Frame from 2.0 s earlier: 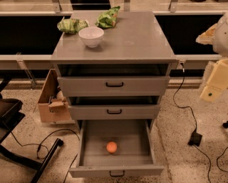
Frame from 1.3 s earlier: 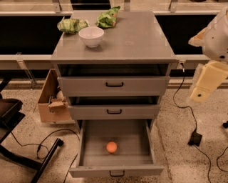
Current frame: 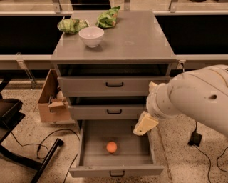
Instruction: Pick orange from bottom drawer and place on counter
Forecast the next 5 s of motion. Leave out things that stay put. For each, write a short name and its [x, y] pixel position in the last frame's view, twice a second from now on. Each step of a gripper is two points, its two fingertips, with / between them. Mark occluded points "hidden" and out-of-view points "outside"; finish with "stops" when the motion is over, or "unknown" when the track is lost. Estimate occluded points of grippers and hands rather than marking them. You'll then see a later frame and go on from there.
robot gripper with yellow fingers: [137, 133]/[151, 84] [130, 139]/[145, 90] [111, 157]/[127, 109] [96, 166]/[112, 121] [81, 176]/[98, 134] [84, 174]/[99, 134] [90, 167]/[104, 134] [99, 163]/[111, 135] [103, 161]/[114, 136] [105, 160]/[116, 137] [105, 158]/[116, 138]

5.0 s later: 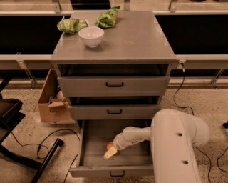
orange: [112, 147] [112, 147] [112, 147] [112, 147] [112, 147] [110, 149] [109, 149] [109, 147] [109, 145] [114, 140] [126, 143]
robot gripper with yellow fingers: [105, 158]/[116, 138] [107, 156]/[117, 138] [108, 156]/[117, 139] [108, 158]/[116, 141] [106, 159]/[114, 141] [106, 156]/[110, 144] [106, 155]/[109, 145] [106, 153]/[109, 142] [106, 151]/[109, 140] [110, 147]/[114, 133] [122, 151]/[126, 135]

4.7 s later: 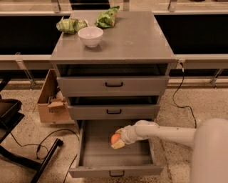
orange: [116, 139] [131, 145] [143, 137] [154, 122] [165, 107] [165, 96] [167, 87] [169, 73] [168, 54] [164, 38] [157, 31]
robot gripper with yellow fingers: [113, 147]/[117, 132] [127, 154]/[131, 137] [138, 145]/[142, 128] [147, 128]/[152, 114] [157, 111]/[161, 100] [157, 99]/[161, 90] [158, 90]/[163, 81] [159, 75]/[164, 67] [159, 56]/[164, 49] [155, 40]/[160, 34] [149, 32]/[154, 27]

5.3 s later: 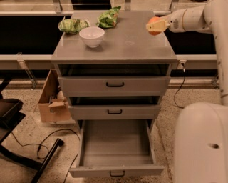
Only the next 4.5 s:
orange: [155, 26] [148, 28] [140, 39] stops
robot gripper with yellow fingers: [147, 27]/[152, 23] [140, 30]/[145, 24] [132, 40]/[137, 35] [132, 41]/[137, 35] [131, 43]/[138, 34] [129, 44]/[138, 33] [129, 45]/[138, 32] [135, 41]/[144, 30] [154, 32]/[161, 24] [168, 36]/[175, 28]

